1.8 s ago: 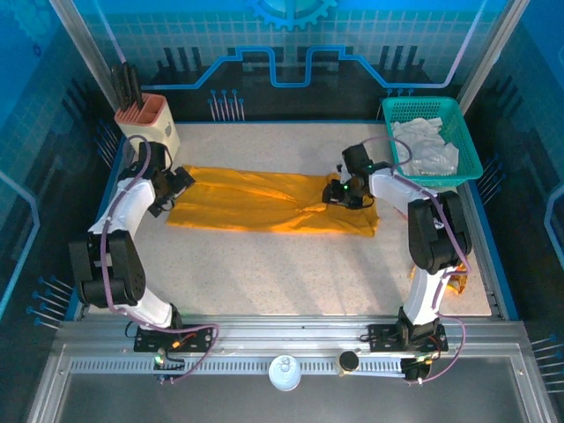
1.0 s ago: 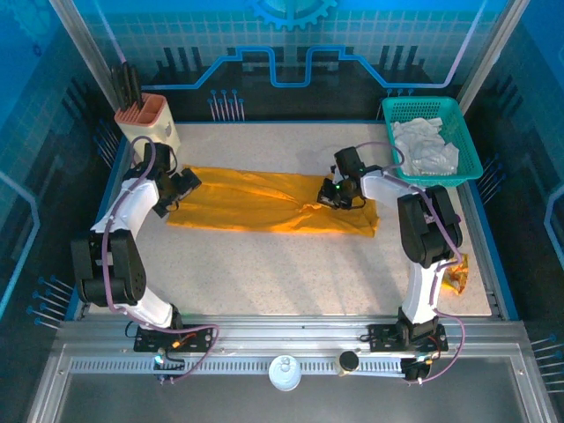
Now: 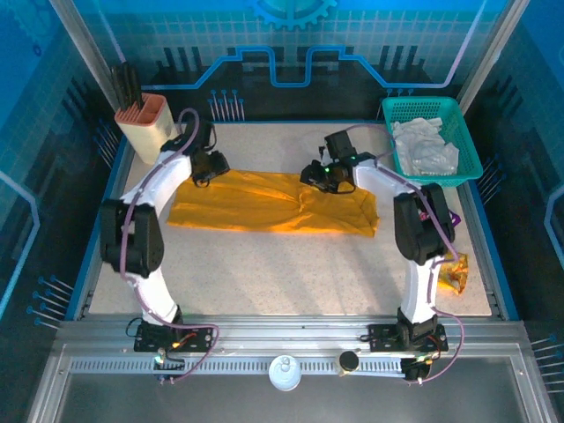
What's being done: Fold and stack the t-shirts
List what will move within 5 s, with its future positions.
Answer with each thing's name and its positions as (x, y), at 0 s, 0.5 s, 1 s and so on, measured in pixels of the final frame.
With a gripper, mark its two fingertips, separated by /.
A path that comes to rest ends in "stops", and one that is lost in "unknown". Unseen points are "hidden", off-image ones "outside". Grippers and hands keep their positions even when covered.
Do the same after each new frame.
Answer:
orange t-shirt: (273, 202) (273, 202) (271, 203) (269, 207) (275, 219) (276, 219) (281, 216) (299, 210) (307, 209) stops
robot's left gripper: (211, 175)/(222, 170) (226, 178)/(227, 178) (220, 186)/(220, 185) (225, 219)/(226, 219) (240, 239)/(247, 237) (225, 234)/(234, 231) (225, 263)/(232, 260) (263, 266)/(269, 263) (274, 270)/(285, 267) (244, 244)/(267, 237) (178, 238)/(201, 226)
robot's right gripper: (302, 182)/(309, 185) (338, 208)/(340, 209) (335, 206)/(336, 206) (326, 174)/(326, 174) (315, 161)/(315, 161) (311, 197)/(311, 197) (307, 206)/(307, 206) (319, 191)/(319, 192) (328, 194)/(329, 194) (299, 217)/(312, 214) (273, 293)/(284, 287)

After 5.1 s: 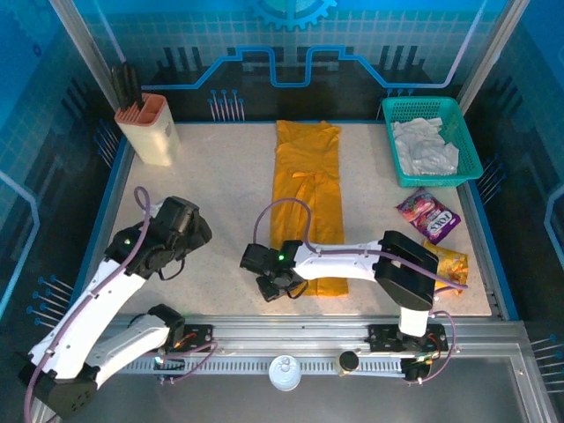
robot's left gripper: (178, 242)/(201, 230) (193, 248)/(215, 238) (198, 248)/(219, 238) (201, 252)/(222, 242) (203, 253)/(223, 243) (244, 263)/(252, 261) (269, 273)/(275, 272) (269, 274)/(274, 273) (262, 243)/(285, 242) (275, 202)/(296, 231) (267, 250)/(264, 275)
robot's right gripper: (270, 292)/(281, 286) (273, 286)/(282, 282) (274, 283)/(278, 281) (271, 283)/(279, 280) (275, 283)/(276, 282) (288, 283)/(289, 283) (297, 285)/(297, 285) (309, 285)/(315, 285) (322, 254)/(338, 238) (349, 299)/(345, 277) (350, 303)/(346, 283)

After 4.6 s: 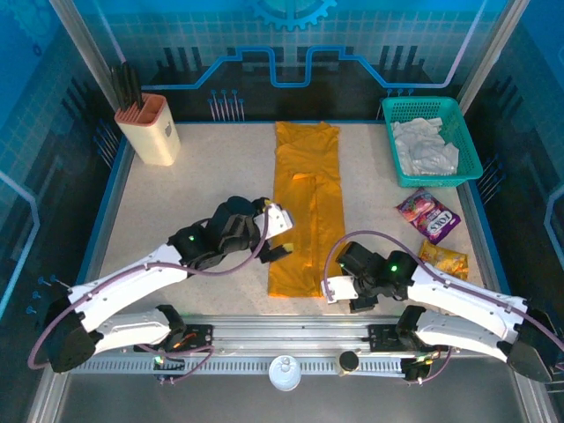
orange t-shirt: (308, 211) (309, 211) (309, 212) (309, 213) (309, 213) (309, 213) (309, 214) (308, 215) (308, 212) (308, 195) (308, 185)
robot's left gripper: (276, 210)/(290, 242) (266, 255)/(263, 279) (275, 249)/(271, 283) (273, 276)/(271, 288) (281, 276)/(271, 303) (280, 283)/(269, 304) (275, 293)/(270, 302) (276, 287)/(276, 288) (279, 275)/(279, 276) (274, 215)/(274, 215) (279, 191)/(279, 191)
robot's right gripper: (351, 302)/(346, 280) (350, 302)/(346, 282) (349, 299)/(347, 286) (349, 298)/(347, 288) (347, 289)/(345, 279) (347, 287)/(346, 277) (347, 287)/(346, 278) (343, 278)/(343, 277) (351, 282)/(350, 281) (343, 220)/(343, 219) (340, 194)/(340, 194)

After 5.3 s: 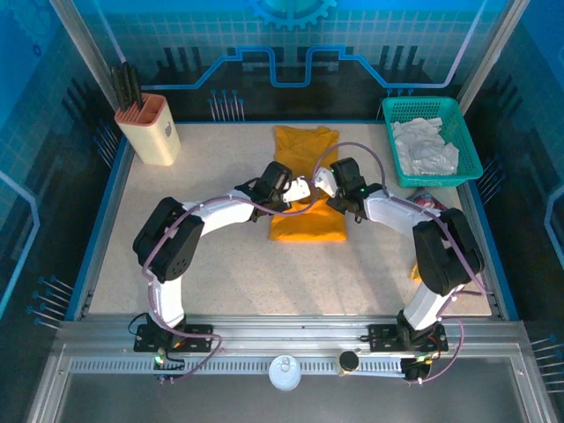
orange t-shirt: (308, 184) (308, 184) (308, 184) (308, 184) (308, 185) (308, 185) (309, 187) (311, 190) (312, 193) (315, 209) (316, 207)
robot's left gripper: (282, 191)/(282, 192) (277, 183)/(281, 194) (273, 159)/(285, 185) (275, 182)/(273, 214) (282, 221)/(270, 249) (285, 224)/(274, 246) (281, 234)/(275, 245) (279, 235)/(279, 236) (275, 236)/(275, 236) (274, 249)/(273, 249) (276, 236)/(276, 236)
robot's right gripper: (338, 191)/(338, 191) (340, 191)/(341, 190) (340, 185)/(352, 175) (340, 217)/(343, 197) (342, 248)/(339, 230) (340, 246)/(337, 229) (340, 246)/(337, 232) (336, 238)/(335, 235) (335, 239)/(335, 238) (341, 254)/(341, 254) (348, 237)/(348, 236)

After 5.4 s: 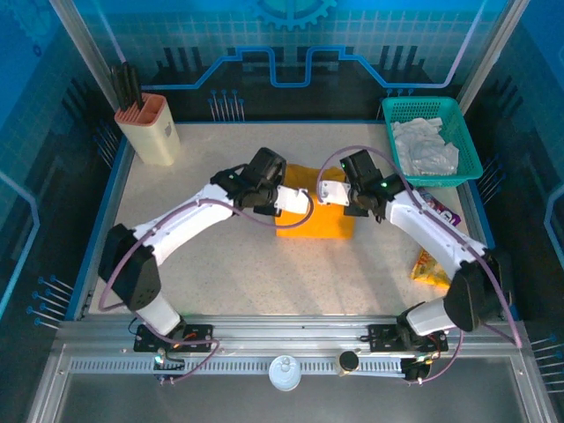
orange t-shirt: (316, 202) (316, 197) (315, 194) (315, 191) (315, 190) (315, 190) (312, 188) (306, 174) (301, 146) stops
robot's left gripper: (283, 197)/(283, 197) (288, 172)/(288, 172) (289, 166)/(290, 167) (280, 140)/(288, 163) (239, 116)/(266, 128) (261, 198)/(285, 203) (276, 208)/(288, 209) (273, 194)/(278, 194) (268, 163)/(273, 163) (255, 156)/(276, 159) (232, 107)/(266, 111)
robot's right gripper: (349, 196)/(349, 196) (347, 175)/(347, 174) (345, 173)/(346, 171) (349, 169)/(362, 156) (363, 175)/(377, 175) (343, 206)/(357, 209) (340, 211)/(348, 213) (333, 195)/(334, 195) (327, 165)/(327, 165) (324, 162)/(337, 164) (342, 140)/(371, 144)

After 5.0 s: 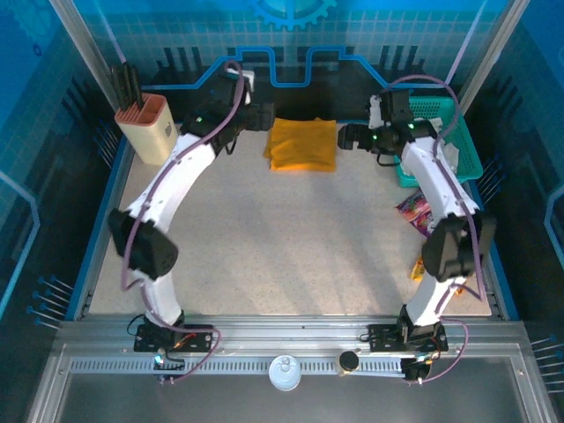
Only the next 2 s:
robot's left gripper: (231, 107)/(266, 111) (199, 176)/(232, 182) (189, 204)/(220, 208) (179, 196)/(209, 195) (183, 196)/(212, 196)
robot's right gripper: (343, 141)/(371, 145) (369, 197)/(401, 197) (371, 215)/(402, 211) (359, 208)/(387, 201) (361, 195)/(390, 189)

